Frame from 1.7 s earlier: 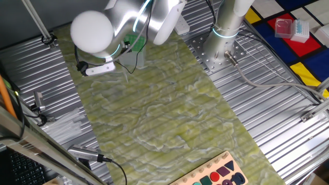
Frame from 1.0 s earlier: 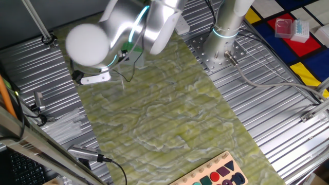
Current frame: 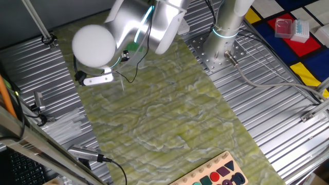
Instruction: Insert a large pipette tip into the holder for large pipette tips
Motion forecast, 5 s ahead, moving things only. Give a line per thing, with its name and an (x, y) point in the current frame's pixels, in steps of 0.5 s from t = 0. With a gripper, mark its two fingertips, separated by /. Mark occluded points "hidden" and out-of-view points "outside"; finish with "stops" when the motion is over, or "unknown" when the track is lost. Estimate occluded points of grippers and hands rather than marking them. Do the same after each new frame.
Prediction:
large clear pipette tip: (122, 83) (125, 70) (129, 59) (129, 58) (129, 57) (128, 54) (127, 52) (125, 51) hidden hidden hidden
gripper: (117, 60)/(115, 60) (117, 49)/(115, 49) (120, 36)/(118, 37) (120, 32)/(118, 33) (121, 29)/(119, 30) (120, 27)/(118, 28) stops

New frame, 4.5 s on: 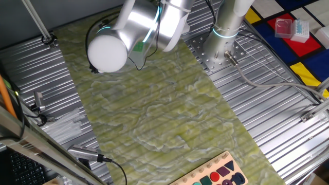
gripper: (119, 27)/(117, 28) (119, 25)/(116, 26) (118, 21)/(116, 22) (118, 18)/(116, 19) (118, 20)/(116, 20) (118, 19)/(116, 20) (118, 19)/(116, 20) (118, 20)/(115, 20) (117, 21)/(115, 22) (117, 22)/(115, 23) (119, 20)/(116, 21)

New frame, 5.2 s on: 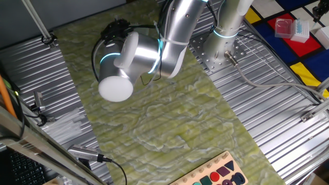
gripper: (119, 19)/(117, 19) (111, 20)/(109, 21) (122, 7)/(120, 7) (120, 7)/(117, 7) (119, 12)/(117, 12) (118, 16)/(116, 16) (119, 17)/(116, 16) (119, 17)/(117, 16) stops

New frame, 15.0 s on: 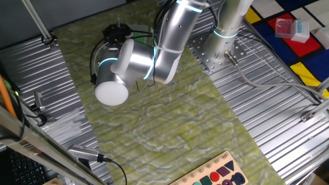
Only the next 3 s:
large clear pipette tip: (119, 23) (118, 24) hidden hidden hidden (122, 44) (122, 44)
gripper: (120, 23)/(118, 24) (120, 24)/(118, 24) (121, 24)/(117, 24) (120, 22)/(118, 22) (120, 22)/(120, 22) (123, 28)/(123, 28) (128, 39)/(128, 39)

